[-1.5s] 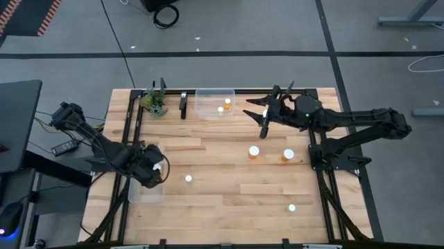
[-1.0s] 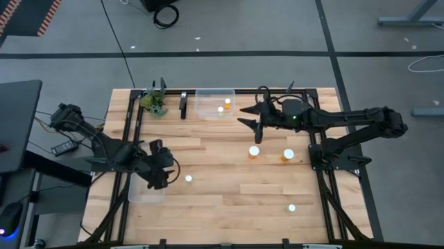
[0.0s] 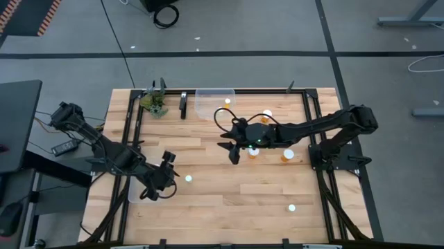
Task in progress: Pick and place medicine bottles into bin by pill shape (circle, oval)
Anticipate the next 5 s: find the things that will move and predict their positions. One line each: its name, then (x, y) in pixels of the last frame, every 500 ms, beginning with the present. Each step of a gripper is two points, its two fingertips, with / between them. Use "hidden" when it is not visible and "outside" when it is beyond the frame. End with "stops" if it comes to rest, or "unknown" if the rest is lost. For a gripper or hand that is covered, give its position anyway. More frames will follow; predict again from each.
robot's left gripper: (180, 176)/(176, 184) (175, 185)/(172, 192) (177, 185)/(175, 191) (183, 178)/(182, 183) (187, 174)/(186, 186) (191, 175)/(189, 185) stops
robot's right gripper: (218, 144)/(221, 136) (210, 146)/(213, 138) (208, 155)/(210, 146) (205, 159)/(207, 150) (203, 157)/(205, 148) (203, 157)/(205, 148) (203, 154)/(205, 145) (203, 152)/(206, 144) (204, 150)/(207, 143) stops

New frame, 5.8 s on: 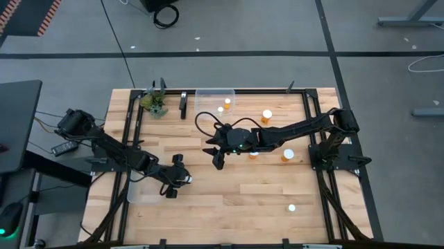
small pale bottle with white cap: (189, 179) (189, 179) (189, 179) (190, 177) (198, 152) (207, 121) (210, 101) (208, 96) (207, 97) (207, 99) (210, 99)
robot's left gripper: (191, 177)/(190, 183) (191, 178)/(190, 183) (191, 178)/(190, 183) (192, 175)/(192, 181) (203, 159)/(204, 164) (209, 118)/(211, 123) (211, 99)/(214, 102) (207, 95)/(211, 97) (204, 97)/(208, 100) (205, 100)/(209, 102) (210, 100)/(213, 103)
robot's right gripper: (203, 150)/(206, 142) (203, 150)/(206, 143) (203, 151)/(206, 143) (210, 151)/(212, 142) (236, 143)/(237, 135) (249, 151)/(249, 143) (254, 163)/(253, 154) (261, 159)/(260, 151) stops

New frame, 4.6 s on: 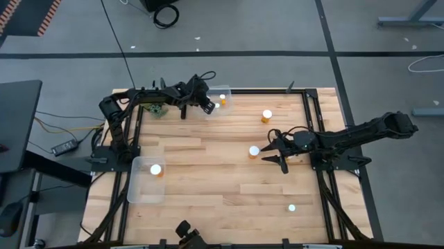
robot's left gripper: (206, 99)/(210, 102) (210, 100)/(214, 103) (207, 99)/(211, 102) (207, 100)/(211, 103) (208, 100)/(211, 103) (210, 98)/(213, 101) (210, 101)/(213, 104) (208, 102)/(212, 106) (206, 99)/(211, 105) (210, 99)/(214, 105) (214, 112)/(216, 118)

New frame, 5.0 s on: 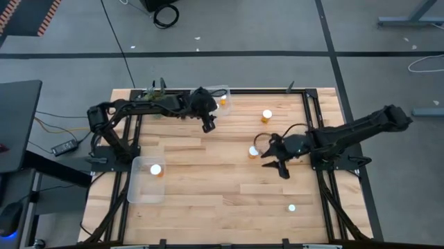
robot's left gripper: (214, 112)/(216, 118) (217, 137)/(217, 144) (216, 152)/(217, 159) (219, 166)/(219, 174) (218, 174)/(218, 181) (216, 176)/(215, 183) stops
robot's right gripper: (262, 166)/(261, 158) (265, 183)/(264, 174) (273, 198)/(273, 187) (283, 210)/(285, 198) (286, 210)/(289, 199) (302, 216)/(305, 204) (302, 212)/(303, 200) (291, 212)/(291, 201) (287, 213)/(287, 202) (285, 215)/(285, 206) (284, 214)/(285, 207)

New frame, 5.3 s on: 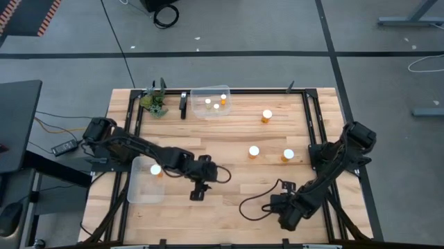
robot's left gripper: (213, 180)/(211, 188) (205, 184)/(203, 191) (207, 180)/(205, 188) (200, 179)/(200, 186) (200, 179)/(200, 187) (212, 177)/(212, 186) (217, 175)/(217, 185) (226, 176)/(226, 188) (232, 172)/(232, 184) (223, 169)/(222, 181) (232, 169)/(231, 181)
robot's right gripper: (280, 210)/(281, 205) (263, 198)/(264, 193) (247, 183)/(247, 177) (236, 184)/(235, 179) (234, 185)/(233, 179) (237, 188)/(235, 176) (248, 182)/(247, 170) (256, 179)/(256, 166) (264, 170)/(265, 158) (266, 168)/(267, 156) (266, 156)/(267, 143)

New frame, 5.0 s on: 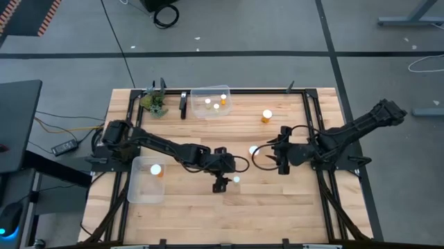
robot's left gripper: (232, 169)/(231, 181) (239, 173)/(238, 185) (239, 174)/(238, 184) (239, 176)/(238, 185) (240, 175)/(239, 180) (238, 159)/(238, 165) (234, 135)/(235, 141) (223, 114)/(224, 120) (210, 101)/(211, 105) (203, 97)/(205, 101) (201, 95)/(204, 99)
robot's right gripper: (266, 156)/(267, 143) (271, 151)/(272, 138) (270, 152)/(272, 139) (270, 152)/(272, 139) (270, 151)/(272, 139) (270, 149)/(272, 137) (271, 148)/(274, 136) stops

